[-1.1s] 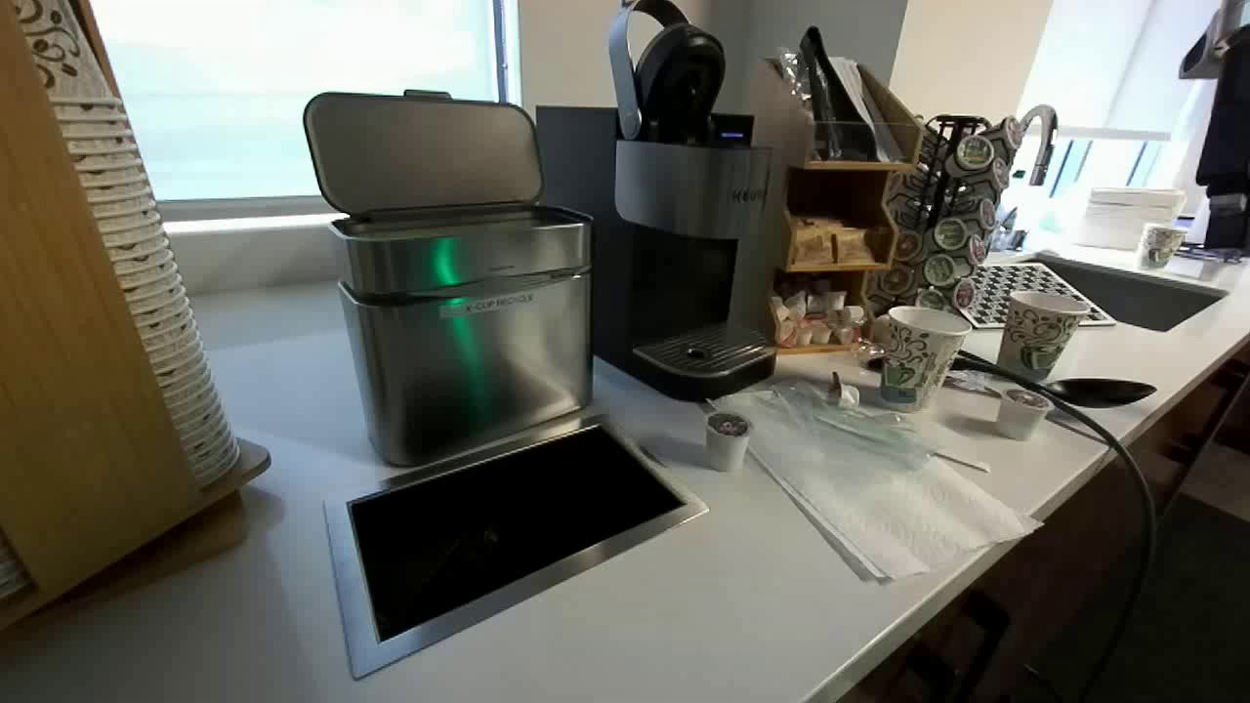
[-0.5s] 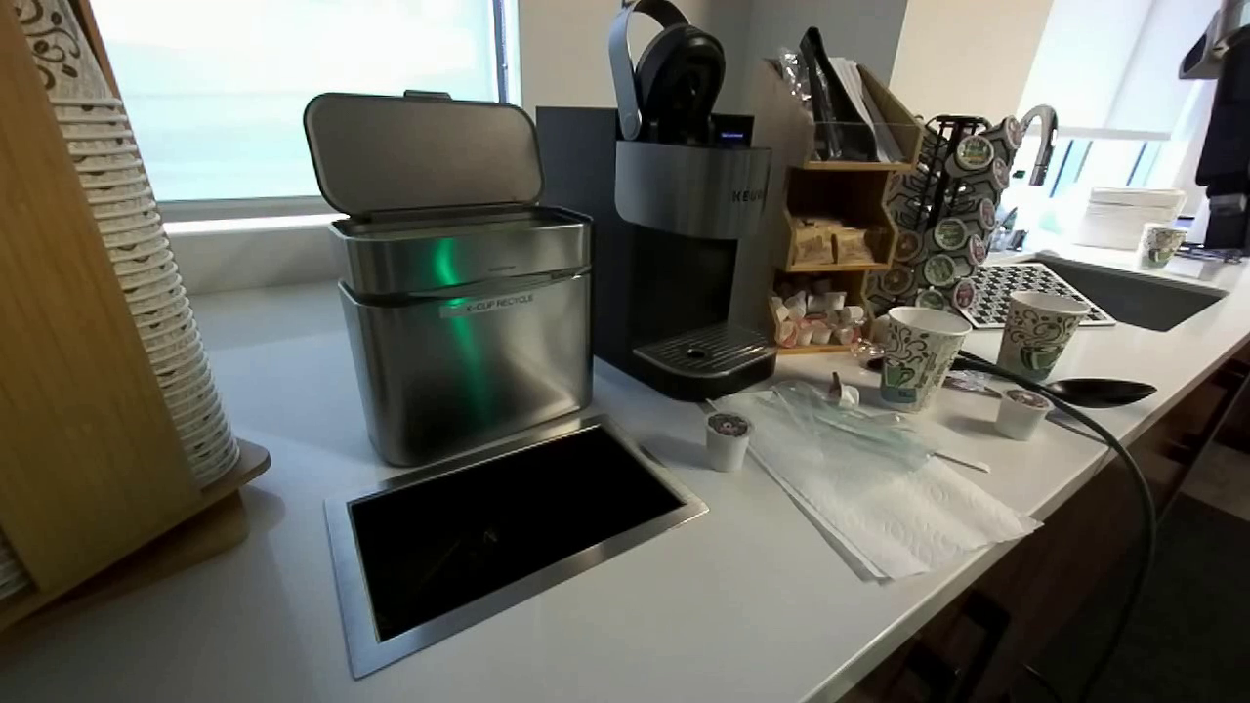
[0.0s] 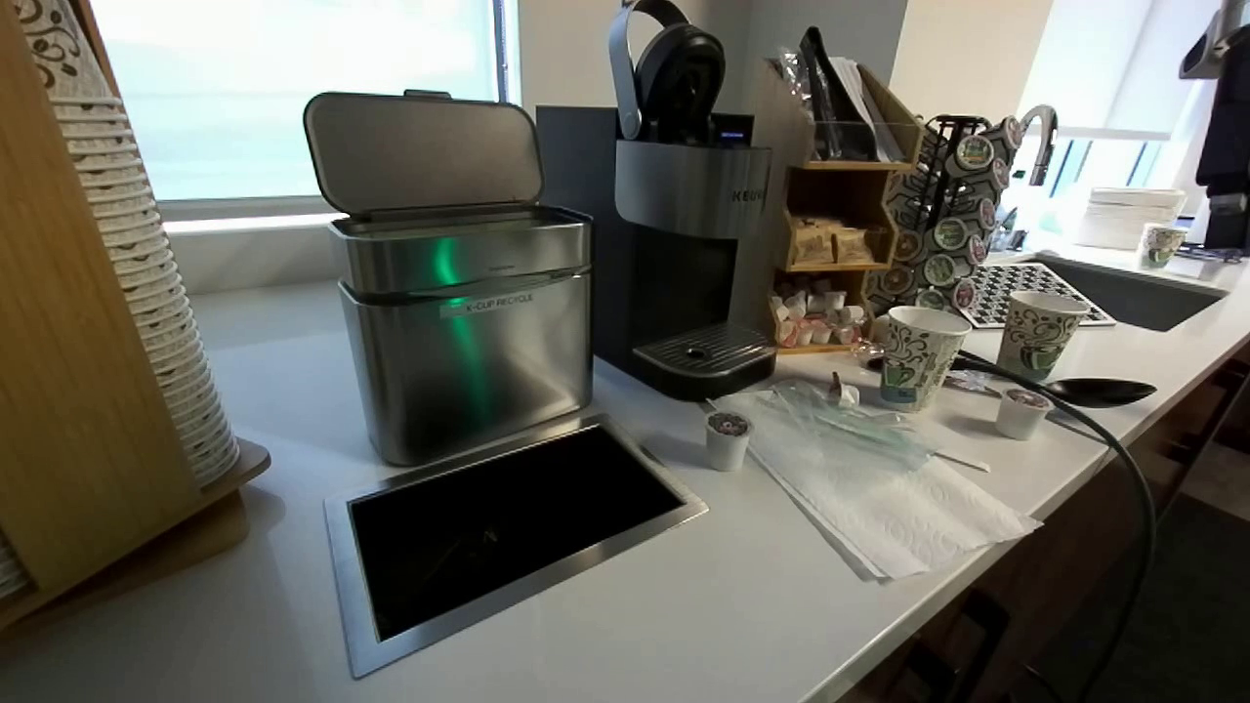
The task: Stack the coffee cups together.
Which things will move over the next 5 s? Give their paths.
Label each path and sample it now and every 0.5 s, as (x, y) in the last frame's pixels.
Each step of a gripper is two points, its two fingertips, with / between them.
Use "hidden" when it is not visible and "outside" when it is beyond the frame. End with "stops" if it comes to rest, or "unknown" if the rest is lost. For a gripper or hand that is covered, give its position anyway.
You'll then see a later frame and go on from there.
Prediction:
patterned paper coffee cup: (918, 357) (918, 357) (918, 357) (918, 357) (918, 357) (918, 357) (919, 355) (929, 339) (1002, 286) (1116, 218) (1165, 193)
gripper: outside/(1229, 252) outside/(1229, 252) (1201, 268)/(1137, 261) (1122, 297)/(1041, 291) (1093, 291)/(1013, 284) (1006, 313)/(940, 303) (981, 335)/(942, 330) (959, 331)/(956, 330) (1020, 284)/(1017, 284) (1168, 186)/(1165, 187) (1244, 159)/(1240, 160)

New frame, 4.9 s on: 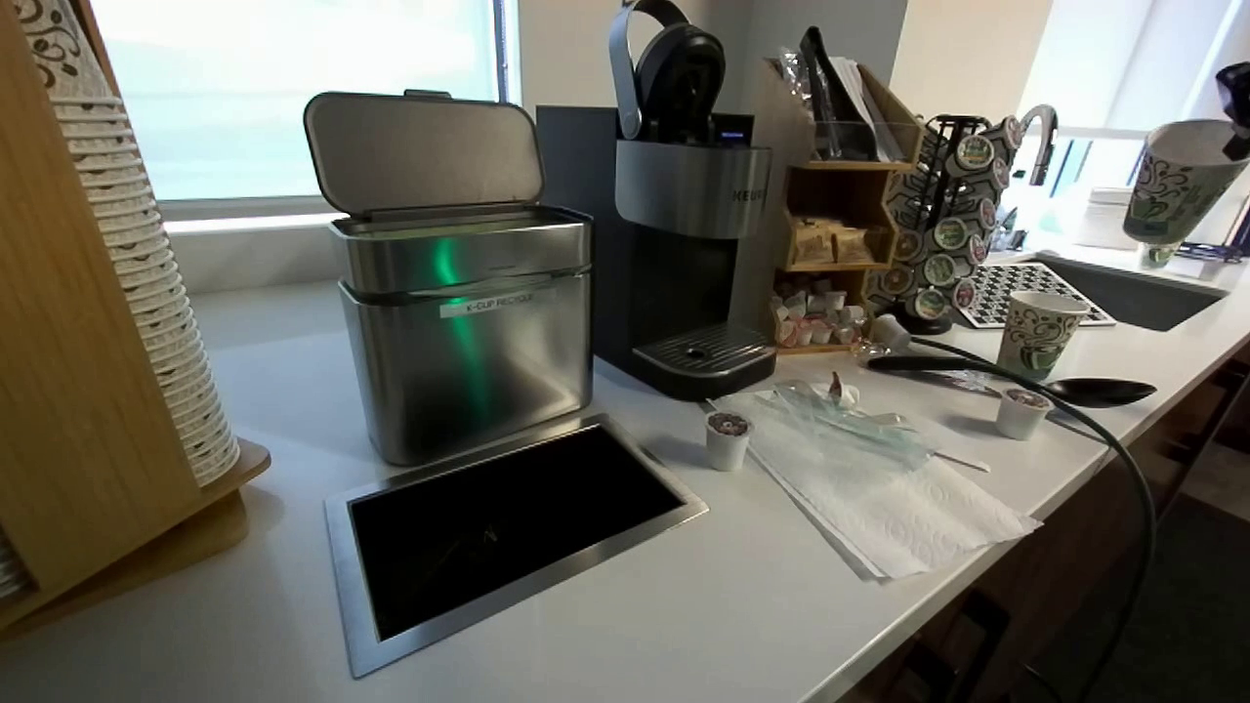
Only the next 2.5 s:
patterned paper coffee cup: (1182, 182) (1119, 224) (1059, 211) (1069, 218) (1082, 240) (1083, 258)
gripper: (1238, 155)/(1233, 155) (1174, 210)/(1170, 209) (1109, 206)/(1105, 204) (1123, 213)/(1119, 211) (1134, 234)/(1131, 233) (1141, 246)/(1137, 245)

